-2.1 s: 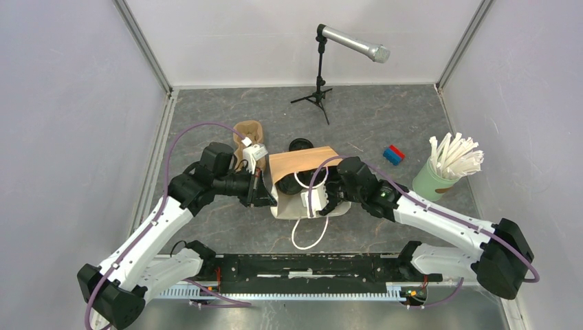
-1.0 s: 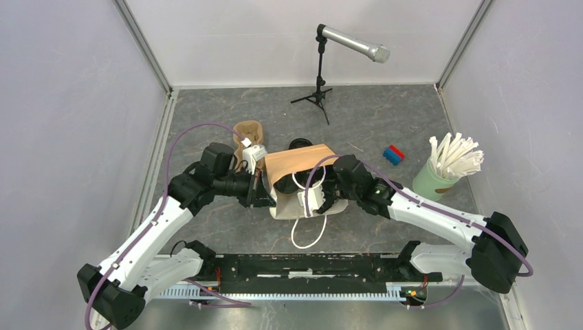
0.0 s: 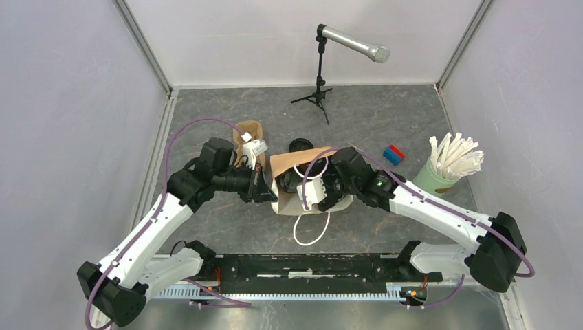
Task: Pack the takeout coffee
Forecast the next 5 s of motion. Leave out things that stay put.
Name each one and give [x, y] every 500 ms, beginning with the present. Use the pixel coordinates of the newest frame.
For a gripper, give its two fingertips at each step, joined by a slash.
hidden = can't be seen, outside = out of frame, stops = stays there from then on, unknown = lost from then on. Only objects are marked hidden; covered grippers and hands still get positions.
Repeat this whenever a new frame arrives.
robot's left gripper: [277, 199]/[277, 199] [278, 198]/[278, 198] [279, 198]/[279, 198] [279, 197]/[279, 197] [279, 197]/[279, 197] [279, 197]/[279, 197] [279, 197]/[279, 197] [279, 197]/[279, 197] [283, 193]/[283, 193] [286, 190]/[286, 190] [281, 190]/[281, 190]
robot's right gripper: [323, 188]/[316, 163] [325, 189]/[318, 164] [322, 182]/[319, 168] [317, 174]/[317, 173] [321, 176]/[320, 175] [321, 172]/[321, 172] [320, 171]/[320, 171] [322, 172]/[322, 171] [325, 167]/[325, 166] [326, 171]/[326, 168] [322, 167]/[322, 161]

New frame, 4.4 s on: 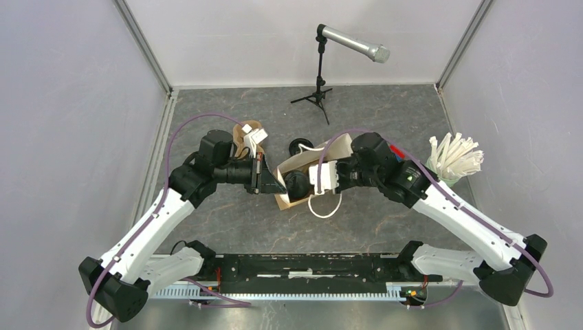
brown paper bag: [313, 173] [309, 172] [305, 171] stops
black-lidded coffee cup: [297, 184] [293, 183] [289, 183] stops
white wrapped straw: [448, 159] [448, 159] [448, 159] [448, 159] hidden hidden hidden hidden hidden hidden [453, 119]
robot's left gripper: [286, 190]/[286, 190] [282, 189]/[282, 189] [275, 188]/[277, 188] [267, 165]/[278, 164] [246, 154]/[268, 156] [226, 167]/[251, 171] [227, 169]/[251, 176] [228, 169]/[252, 175] [228, 170]/[252, 176] [223, 170]/[249, 174] [218, 169]/[245, 173]
robot's right gripper: [327, 170]/[326, 168] [323, 168]/[323, 163] [317, 163]/[319, 150] [329, 132]/[346, 119] [401, 117]/[420, 117] [433, 153]/[444, 154] [428, 156]/[437, 156] [430, 160]/[435, 160] [436, 153]/[436, 153] [453, 132]/[453, 132] [469, 115]/[469, 115]

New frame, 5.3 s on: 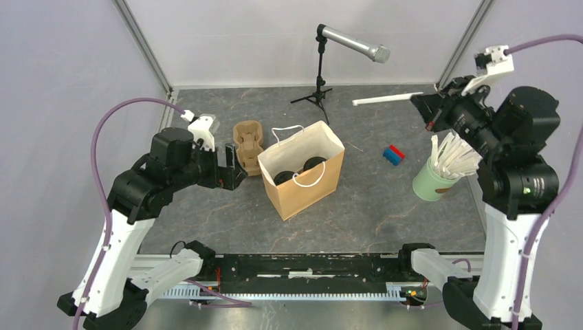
white wrapped straw: [390, 98] [340, 129] [307, 145] [314, 156] stops
white wrapped straw: [452, 161] hidden hidden hidden hidden hidden hidden hidden hidden [453, 153] [461, 138]
robot's right gripper: [415, 95]/[415, 95] [371, 119]/[371, 119] [331, 128]/[331, 128] [333, 122]/[342, 120] [393, 123]/[406, 126] [429, 145]/[438, 146] [447, 155]/[455, 156] [455, 152]/[465, 154] [453, 161]/[457, 162] [463, 151]/[463, 151] [492, 123]/[492, 123]

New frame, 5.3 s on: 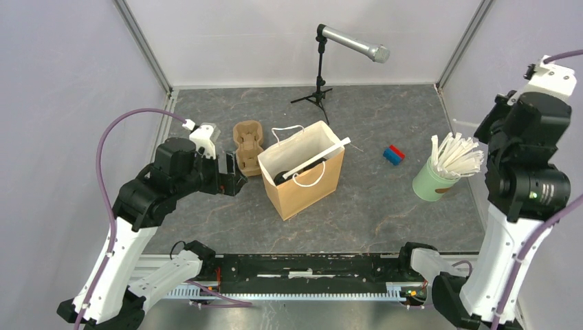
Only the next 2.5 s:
white wrapped straw: [468, 124] [414, 98] [356, 117] [333, 135] [321, 148] [313, 157]
robot's left gripper: [219, 174]/[246, 178] [221, 175]/[247, 179] [219, 169]/[245, 171] [222, 164]/[248, 165] [221, 163]/[248, 164] [220, 145]/[247, 147]
robot's right gripper: [497, 117]/[497, 117] [458, 85]/[458, 85] [386, 102]/[386, 102] [339, 124]/[339, 124] [320, 125]/[325, 124] [335, 110]/[359, 101]

